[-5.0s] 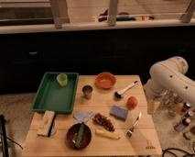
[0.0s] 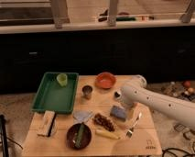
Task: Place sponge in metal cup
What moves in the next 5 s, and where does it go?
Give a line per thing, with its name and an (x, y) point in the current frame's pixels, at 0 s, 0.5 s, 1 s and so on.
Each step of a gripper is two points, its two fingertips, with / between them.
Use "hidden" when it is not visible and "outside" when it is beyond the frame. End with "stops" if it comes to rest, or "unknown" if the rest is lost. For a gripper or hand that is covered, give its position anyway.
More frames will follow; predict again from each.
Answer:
blue sponge: (119, 113) (118, 113) (118, 113) (118, 113) (118, 112) (116, 111) (114, 110) (112, 108) (110, 107) (107, 105) (105, 104)
robot's right gripper: (128, 119)/(116, 102) (127, 119)/(115, 103) (126, 120)/(114, 103) (124, 121)/(115, 103) (123, 121)/(116, 103) (122, 119)/(118, 107) (121, 114)/(120, 112) (121, 112)/(120, 111) (121, 110)/(120, 108) (115, 108)/(113, 105) (111, 105)/(109, 102)

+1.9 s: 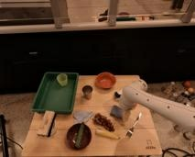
blue sponge: (118, 113) (116, 111) (114, 110) (112, 108) (110, 107) (108, 106) (106, 104) (104, 102) (101, 100) (99, 98) (97, 96)
robot's right gripper: (124, 121)/(116, 103) (123, 120)/(117, 106) (121, 115)/(120, 111) (121, 113)/(120, 111) (121, 110)/(120, 109) (117, 109)/(115, 106) (113, 106)/(111, 103) (108, 103)/(106, 100) (105, 100)/(103, 98) (103, 99)/(101, 96) (102, 97)/(99, 95)

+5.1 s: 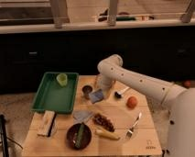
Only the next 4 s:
blue sponge: (97, 96) (95, 96) (93, 96) (92, 95) (91, 93) (90, 92) (88, 91) (87, 89) (86, 89)
robot's right gripper: (101, 97)/(99, 95) (99, 96)/(97, 94) (97, 96)/(95, 94) (97, 95)/(94, 93) (96, 93)/(93, 91) (93, 91)/(90, 89) (91, 90)/(88, 89) (91, 88)/(87, 87) (95, 89)/(80, 86)

